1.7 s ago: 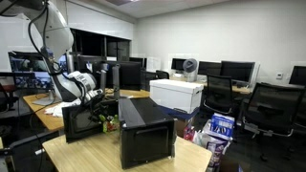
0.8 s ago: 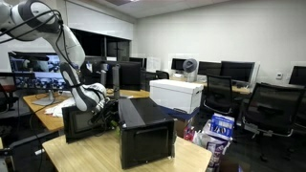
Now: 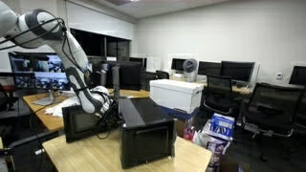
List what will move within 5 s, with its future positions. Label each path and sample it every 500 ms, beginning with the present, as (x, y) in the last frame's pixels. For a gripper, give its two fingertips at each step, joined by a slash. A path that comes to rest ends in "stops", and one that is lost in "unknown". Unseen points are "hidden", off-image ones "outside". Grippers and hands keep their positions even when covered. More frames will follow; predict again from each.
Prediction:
gripper: (128, 125)/(125, 128) (132, 129)/(130, 132) (132, 130)/(127, 136) (132, 127)/(124, 136) (125, 130)/(115, 139) (116, 132)/(103, 140) (103, 123)/(87, 126) (98, 108)/(83, 105) (98, 104)/(85, 100) (91, 101)/(77, 97) (83, 101)/(68, 97)

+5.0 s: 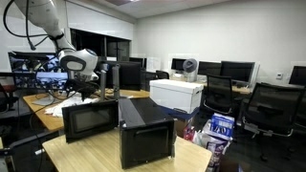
black microwave door: (91, 120) (91, 120) (91, 120) (91, 121) (92, 123) (100, 127) (112, 130) (118, 129) stops
gripper: (83, 101)/(68, 97) (73, 104)/(57, 100) (68, 106)/(57, 103) (72, 108)/(70, 108) (86, 107)/(86, 107) (100, 111)/(100, 112) (109, 113)/(108, 113) (115, 112)/(115, 112) (119, 113)/(119, 113) (118, 119)/(117, 119) (116, 119)/(116, 119)

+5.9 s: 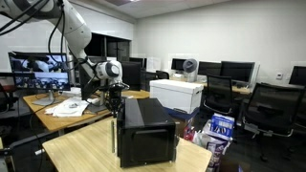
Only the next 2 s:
gripper: (116, 118)/(115, 118) (119, 117)/(118, 117) (117, 120)/(111, 119) (117, 118)/(108, 114) (120, 112)/(111, 107)

